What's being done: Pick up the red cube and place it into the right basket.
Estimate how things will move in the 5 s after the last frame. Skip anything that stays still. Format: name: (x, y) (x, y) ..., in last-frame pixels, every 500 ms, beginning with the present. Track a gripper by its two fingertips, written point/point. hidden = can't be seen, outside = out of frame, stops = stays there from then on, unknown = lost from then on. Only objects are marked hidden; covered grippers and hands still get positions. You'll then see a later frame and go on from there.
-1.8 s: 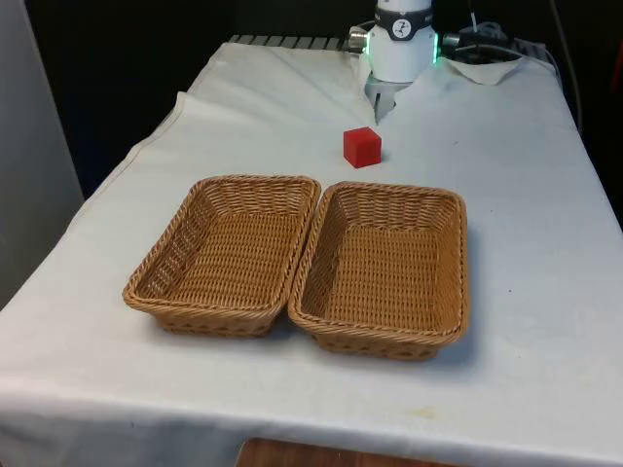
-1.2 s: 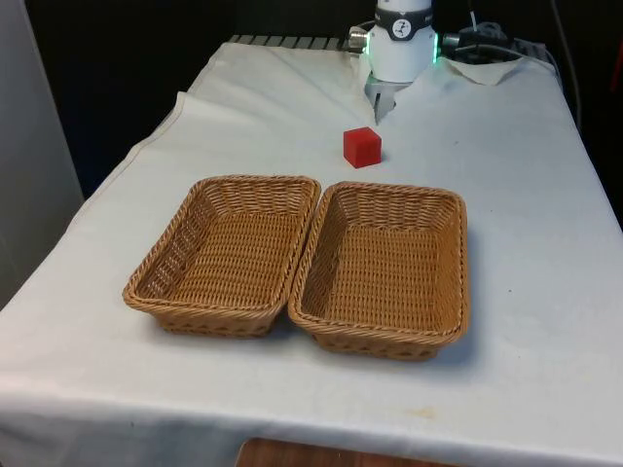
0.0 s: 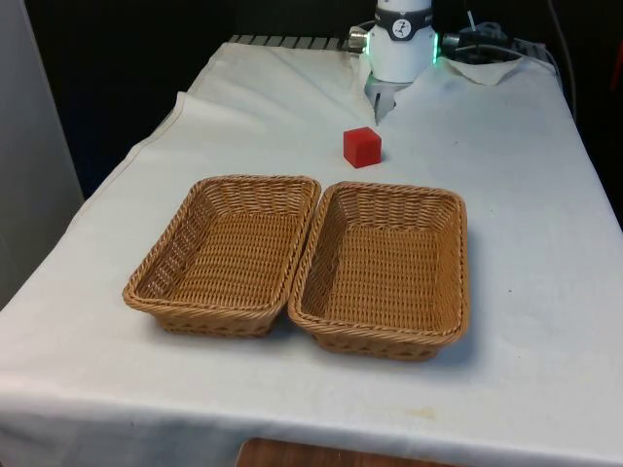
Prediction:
black two-finger gripper: outside outside (366, 29)/(428, 22) (365, 41)/(427, 32) (359, 62)/(418, 51) (350, 82)/(406, 71) (342, 102)/(396, 91) (336, 121)/(389, 112) (332, 135)/(383, 128) (328, 148)/(379, 140) (332, 157)/(373, 148)

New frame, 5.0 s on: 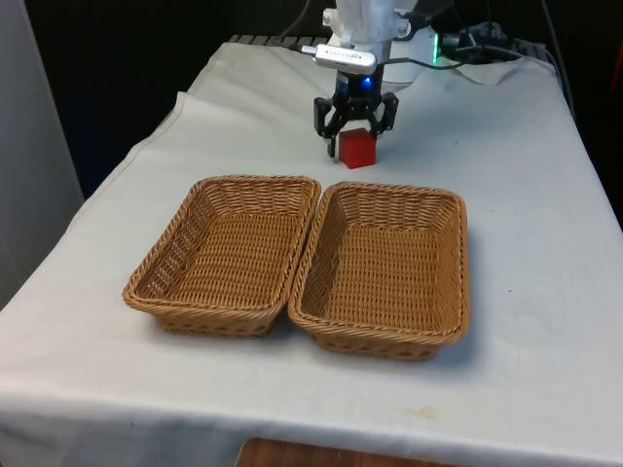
red cube: (357, 149) (354, 149) (361, 127) (366, 104) (362, 77) (344, 54) (320, 50) (299, 66) (278, 85) (259, 103) (250, 119)
black two-finger gripper: (332, 157)/(373, 148) (336, 159)/(369, 150) (343, 137)/(377, 129) (348, 116)/(382, 107) (342, 89)/(379, 79) (324, 66)/(362, 57) (301, 63)/(340, 56) (279, 79)/(318, 73) (257, 98)/(298, 94) (238, 116)/(280, 114) (229, 130)/(273, 130)

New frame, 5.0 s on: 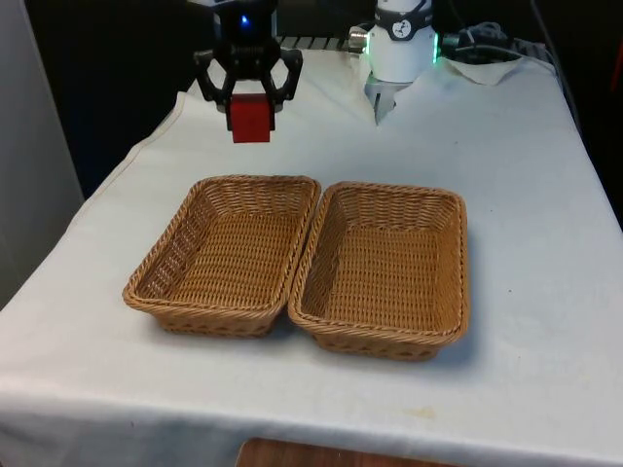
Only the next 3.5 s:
red cube: (250, 119) (246, 157) (242, 195) (243, 218) (247, 230) (253, 242) stops
black two-finger gripper: (229, 130)/(273, 130) (225, 168)/(269, 168) (221, 206)/(266, 207) (223, 228)/(267, 230) (228, 237)/(272, 240) (216, 232)/(285, 234) (242, 207)/(314, 209) (268, 182)/(343, 184)

